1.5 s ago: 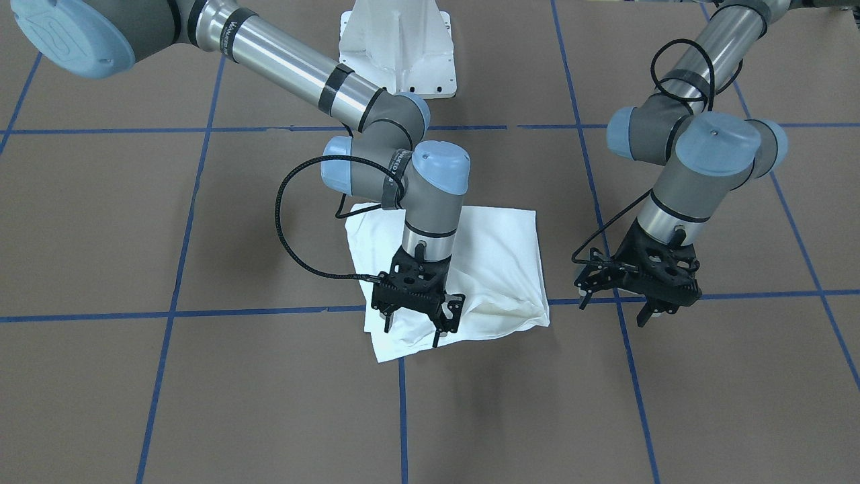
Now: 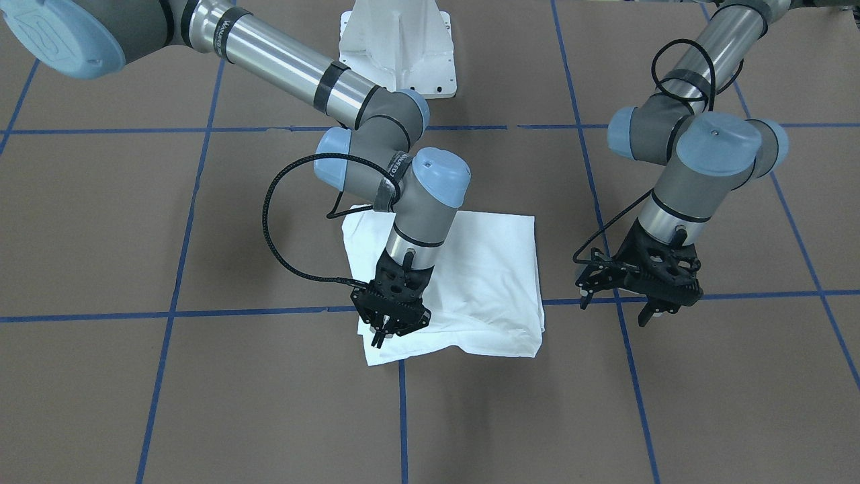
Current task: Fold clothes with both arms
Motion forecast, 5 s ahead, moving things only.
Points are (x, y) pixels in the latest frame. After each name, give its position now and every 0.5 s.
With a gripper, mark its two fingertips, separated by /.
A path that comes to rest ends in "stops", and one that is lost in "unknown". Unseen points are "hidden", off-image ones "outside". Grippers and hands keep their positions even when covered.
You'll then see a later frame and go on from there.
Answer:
robot's left gripper: (638, 323)/(584, 307) (640, 320)/(587, 304) (641, 318)/(588, 302) (641, 318)/(588, 302) (641, 318)/(588, 301) (641, 318)/(588, 302) (641, 317)/(588, 301) (644, 310)/(591, 293) (753, 286)/(693, 265) outside outside
robot's right gripper: (378, 344)/(377, 344) (385, 350)/(367, 344) (439, 333)/(389, 319) (469, 286)/(421, 274) (443, 304)/(397, 289) (383, 360)/(335, 342) (365, 375)/(313, 358) (358, 347)/(300, 338) (220, 298)/(151, 300) (19, 260)/outside outside

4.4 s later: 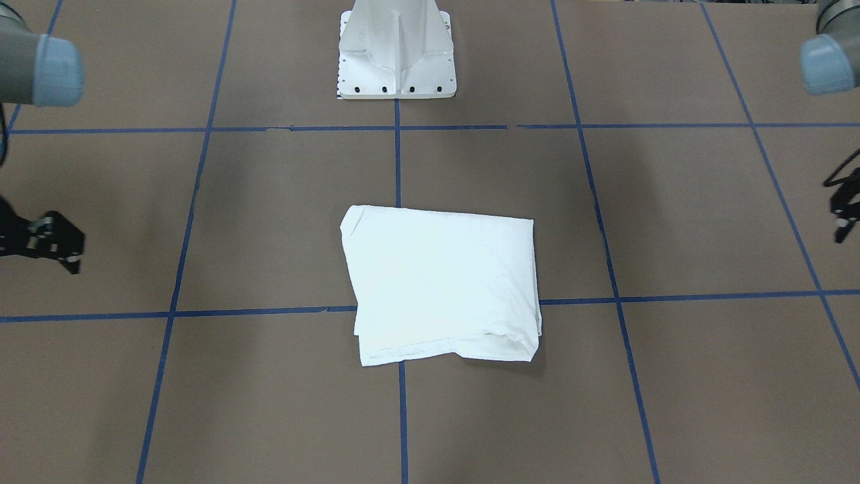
robot's left gripper: outside/(840, 240) outside outside outside outside outside stops
robot's right gripper: (75, 269)/outside outside outside outside outside stops

